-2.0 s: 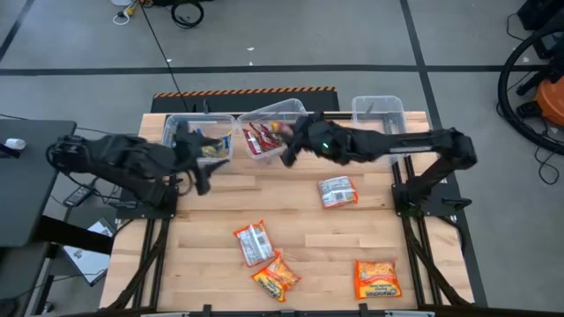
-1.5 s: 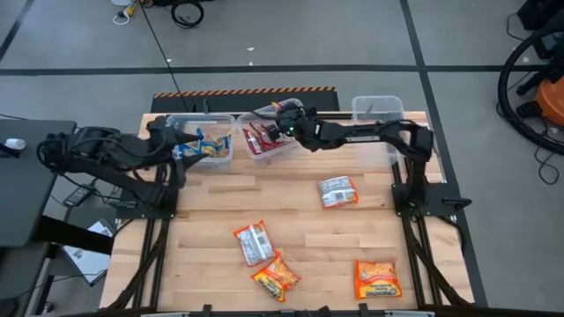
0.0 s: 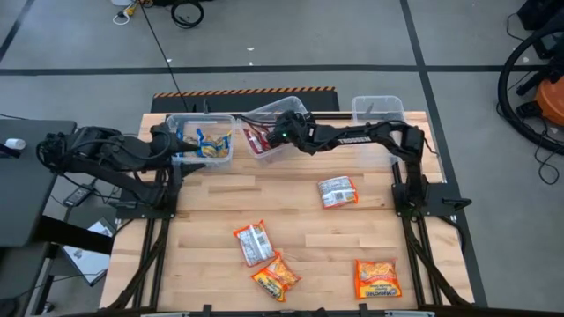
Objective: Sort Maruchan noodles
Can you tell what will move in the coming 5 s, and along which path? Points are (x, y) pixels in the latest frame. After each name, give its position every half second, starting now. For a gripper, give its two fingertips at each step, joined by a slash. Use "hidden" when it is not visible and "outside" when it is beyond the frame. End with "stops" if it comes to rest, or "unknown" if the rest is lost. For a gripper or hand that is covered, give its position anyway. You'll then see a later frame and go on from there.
red snack packet: (277, 134) (283, 131) (290, 128) stops
robot's left gripper: (201, 149)/(205, 164) (202, 155)/(206, 170) (210, 167)/(213, 183) (211, 160)/(215, 175) (216, 127)/(223, 140) (195, 131)/(198, 144) (208, 170)/(206, 183) (219, 193)/(217, 205) (224, 232)/(222, 245) (223, 242)/(222, 254) (228, 232)/(228, 244)
robot's right gripper: (277, 126)/(287, 121) (294, 117)/(306, 114) (306, 131)/(317, 129) (281, 121)/(290, 114) (277, 127)/(284, 120) (254, 127)/(260, 119) (262, 205)/(268, 198) (296, 259)/(301, 251) (296, 291)/(294, 279) (296, 285)/(293, 274) (295, 282)/(293, 273)

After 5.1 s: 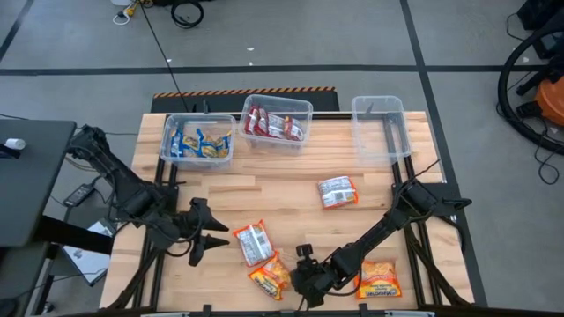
orange Maruchan noodle packet: (272, 276) (275, 263) (287, 234) (287, 229) (285, 232) (292, 222) (310, 194) (340, 153) (366, 123) stops
robot's left gripper: (229, 230)/(229, 242) (231, 227)/(231, 239) (248, 214)/(250, 232) (268, 218)/(270, 239) (279, 222)/(280, 241) (287, 215)/(287, 229) (293, 187)/(294, 205) (280, 149)/(284, 166) (277, 139)/(281, 155) (269, 134)/(274, 151) (248, 127)/(256, 142)
robot's right gripper: (294, 281)/(293, 273) (296, 275)/(296, 275) (301, 243)/(301, 243) (301, 235)/(301, 235) (296, 240)/(296, 240) (301, 229)/(301, 229) (317, 198)/(317, 198) (337, 149)/(337, 149) (373, 109)/(373, 109) (378, 97)/(378, 97) (374, 98)/(374, 98)

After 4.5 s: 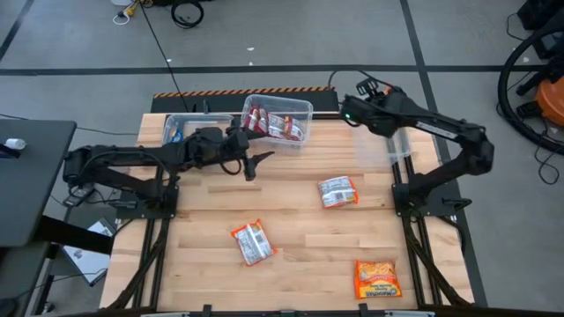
robot's left gripper: (269, 134)/(274, 151) (248, 127)/(256, 142) (243, 124)/(252, 139) (244, 124)/(252, 138) (244, 124)/(252, 138) (245, 127)/(253, 141) (245, 127)/(253, 141) (245, 127)/(253, 141) (246, 128)/(254, 142) (246, 124)/(255, 137) (250, 161)/(252, 177)
robot's right gripper: (378, 97)/(378, 97) (374, 98)/(374, 98) (368, 108)/(368, 108) (367, 112)/(367, 112) (362, 112)/(363, 115) (361, 109)/(362, 114) (363, 106)/(364, 111) (363, 106)/(364, 111) (365, 99)/(367, 104) (310, 138)/(313, 137) (321, 215)/(322, 209)

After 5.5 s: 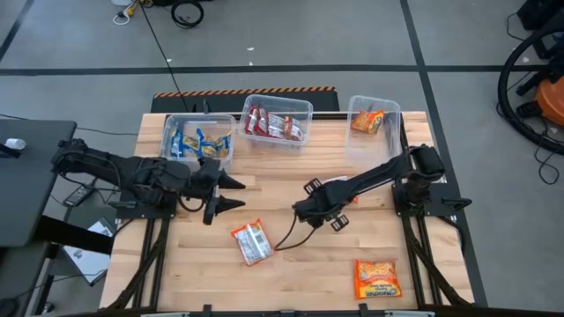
orange and white noodle packet: (337, 191) (339, 190) (337, 191) (338, 191) (340, 190) (343, 190) (334, 195) (320, 202) stops
robot's right gripper: (325, 210)/(320, 203) (332, 215)/(326, 209) (346, 224)/(341, 219) (335, 206)/(329, 196) (334, 206)/(327, 200) (335, 205)/(332, 203) (320, 204)/(320, 204) (312, 213)/(311, 211) (348, 210)/(350, 201) (336, 200)/(342, 198) (328, 197)/(334, 197)

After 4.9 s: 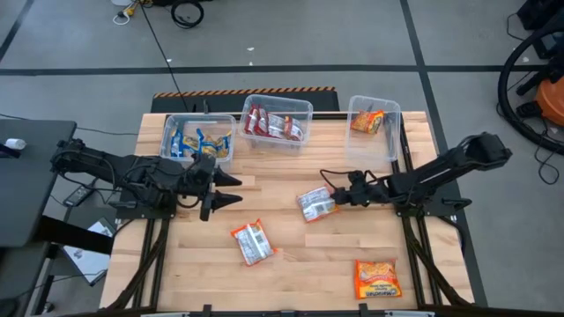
orange and white noodle packet: (317, 203) (312, 204) (309, 200) (332, 158) (364, 120) (366, 124) (366, 127) stops
robot's left gripper: (242, 184)/(242, 198) (242, 182)/(242, 196) (242, 182)/(242, 196) (243, 181)/(243, 196) (242, 190)/(239, 205) (241, 191)/(239, 205) (241, 187)/(240, 201) (241, 186)/(240, 199) (241, 187)/(240, 201) (238, 199)/(236, 213) (218, 251)/(218, 265)
robot's right gripper: (330, 196)/(336, 196) (321, 200)/(325, 200) (315, 196)/(316, 196) (340, 148)/(340, 148) (377, 115)/(377, 115) (369, 121)/(369, 121) (368, 122)/(369, 122) (368, 121)/(370, 116) (362, 116)/(366, 110) (338, 137)/(340, 131) (286, 196)/(287, 188)

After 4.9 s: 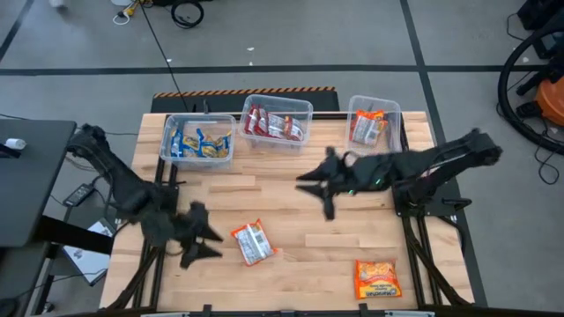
orange and white noodle packet: (253, 243) (253, 243) (253, 243) (253, 243) (257, 247) (259, 247) (265, 223) (302, 186) (349, 150) (375, 131) (369, 136)
robot's left gripper: (223, 240)/(222, 254) (210, 265)/(212, 281) (213, 263)/(218, 278) (216, 259)/(222, 272) (219, 255)/(226, 268) (219, 255)/(225, 269) (216, 256)/(222, 270) (227, 244)/(233, 258) (266, 210)/(269, 223) (280, 165)/(285, 176) (280, 169)/(284, 179)
robot's right gripper: (296, 185)/(297, 178) (259, 233)/(260, 225) (243, 240)/(244, 231) (242, 232)/(243, 224) (250, 233)/(251, 226) (255, 235)/(255, 231) (258, 215)/(258, 215) (298, 178)/(298, 178) (356, 124)/(356, 123) (370, 124)/(370, 124) (368, 127)/(368, 127)

